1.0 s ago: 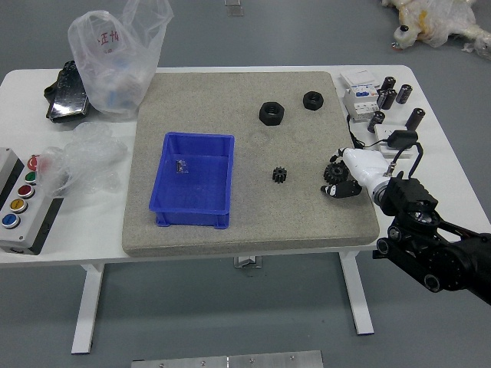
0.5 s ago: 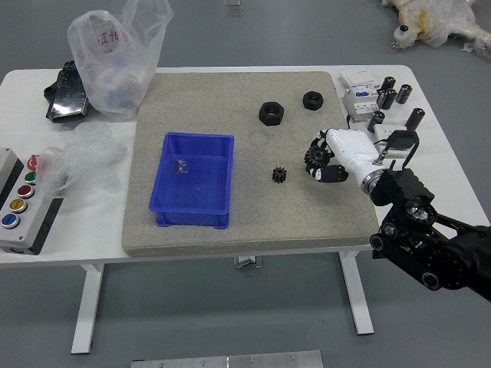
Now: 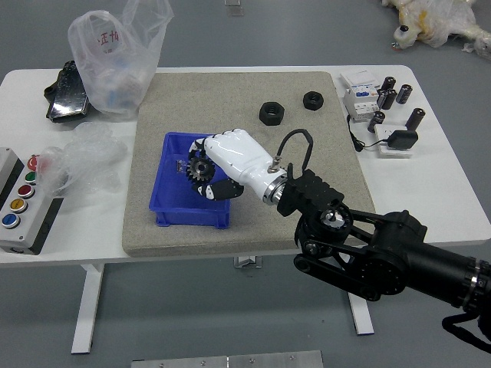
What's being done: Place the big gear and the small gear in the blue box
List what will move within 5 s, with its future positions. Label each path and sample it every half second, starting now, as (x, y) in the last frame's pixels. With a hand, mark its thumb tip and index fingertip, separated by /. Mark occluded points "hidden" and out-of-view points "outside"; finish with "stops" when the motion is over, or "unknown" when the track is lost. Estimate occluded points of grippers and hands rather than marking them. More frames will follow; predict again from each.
big black gear: (199, 169) (187, 199) (157, 198) stops
small black gear: hidden hidden (279, 175) (279, 175) (279, 176) (271, 177) (233, 162) (195, 178) (202, 189) (206, 191) (206, 191)
blue plastic box: (193, 180) (194, 180) (183, 181) stops
white and black robot hand: (196, 186)/(190, 156) (183, 195)/(170, 149) (211, 159)/(208, 111) (267, 158)/(274, 122) (275, 179)/(278, 151) (267, 184)/(266, 168) (230, 171)/(227, 153) (195, 189)/(183, 166) (192, 176)/(179, 144) (278, 139)/(271, 118) (353, 134)/(336, 104)

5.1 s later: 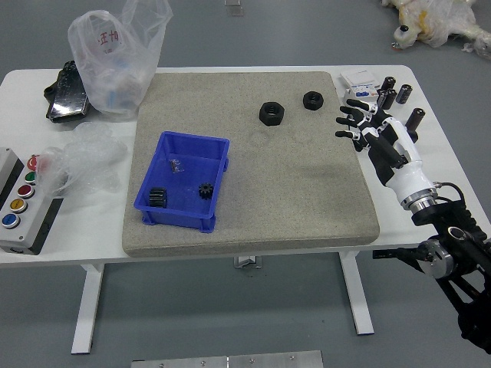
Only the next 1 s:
white and black robot hand: (366, 135)/(347, 101) (370, 132)/(350, 102) (380, 129)/(360, 100)

